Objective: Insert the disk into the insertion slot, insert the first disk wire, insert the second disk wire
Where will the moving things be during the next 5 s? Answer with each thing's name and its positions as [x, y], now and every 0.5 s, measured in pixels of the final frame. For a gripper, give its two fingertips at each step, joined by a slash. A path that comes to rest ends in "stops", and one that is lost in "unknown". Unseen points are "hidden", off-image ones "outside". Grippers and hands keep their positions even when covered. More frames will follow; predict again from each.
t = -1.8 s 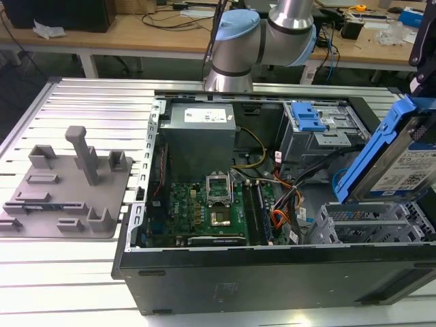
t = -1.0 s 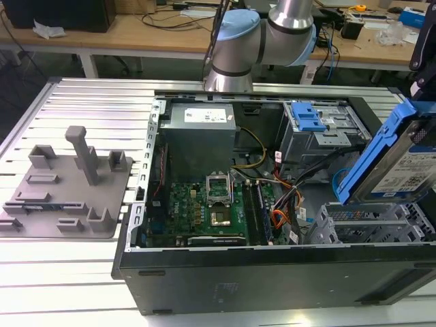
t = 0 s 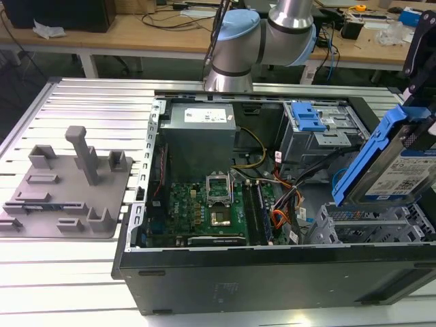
hard disk in blue caddy: [406, 161] [405, 162] [404, 163] [404, 164] [403, 166] [403, 167] [401, 170] [400, 173] [399, 175] [397, 178] [394, 182]
gripper: [401, 127]/[415, 145] [400, 128]/[414, 146] [399, 129]/[412, 147] [399, 130]/[413, 148] [399, 131]/[412, 149] [398, 134]/[411, 152] [397, 137]/[410, 155] [395, 139]/[408, 158] [394, 142]/[407, 160] [392, 145]/[405, 163] [389, 149]/[402, 167]

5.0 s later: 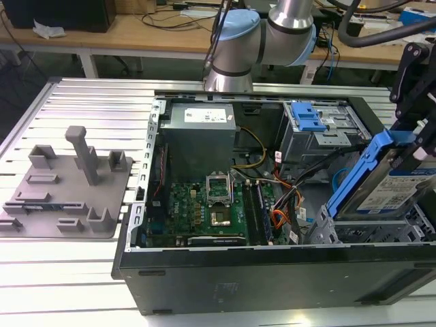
hard disk in blue caddy: [394, 182] [390, 188] [384, 195] [376, 202] [368, 210] [360, 218] [354, 224] stops
gripper: [389, 149]/[402, 167] [384, 157]/[395, 175] [379, 165]/[390, 183] [373, 169]/[386, 192] [371, 163]/[392, 198] [371, 163]/[391, 198] [371, 163]/[391, 198] [371, 163]/[391, 198] [372, 161]/[393, 195] [379, 163]/[401, 196] [369, 150]/[389, 178]

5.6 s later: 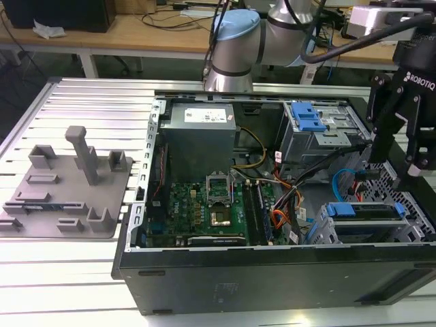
gripper: [378, 165]/[405, 190] [386, 173]/[418, 196] [379, 159]/[408, 178] [393, 159]/[422, 177] [388, 160]/[412, 177] [382, 150]/[405, 165] [381, 145]/[402, 158] [375, 150]/[396, 164] [367, 158]/[384, 170] [365, 163]/[379, 173] [373, 167]/[388, 176]

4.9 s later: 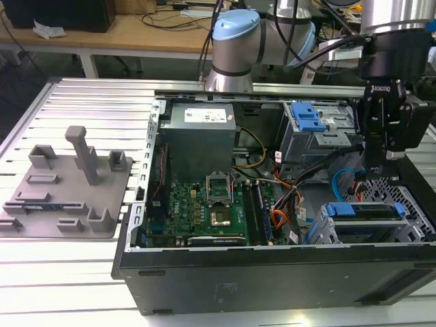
gripper: [373, 167]/[388, 176] [371, 168]/[385, 176] [370, 170]/[384, 178] [369, 172]/[382, 180] [372, 175]/[378, 179] [371, 173]/[377, 177] [368, 170]/[374, 173] stops

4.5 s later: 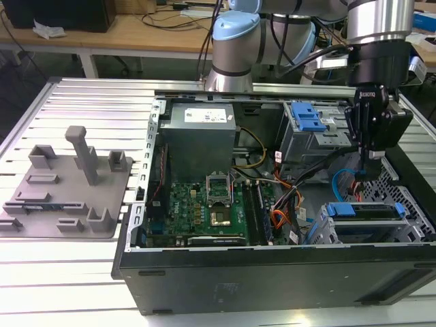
gripper: [369, 173]/[372, 174] [370, 174]/[373, 175] [373, 177]/[375, 178] [373, 175]/[375, 177] [370, 172]/[372, 174] [366, 170]/[369, 172] [368, 167]/[370, 170] [372, 176]/[374, 178] [382, 183]/[384, 186] [377, 178]/[380, 181] [377, 178]/[380, 182]

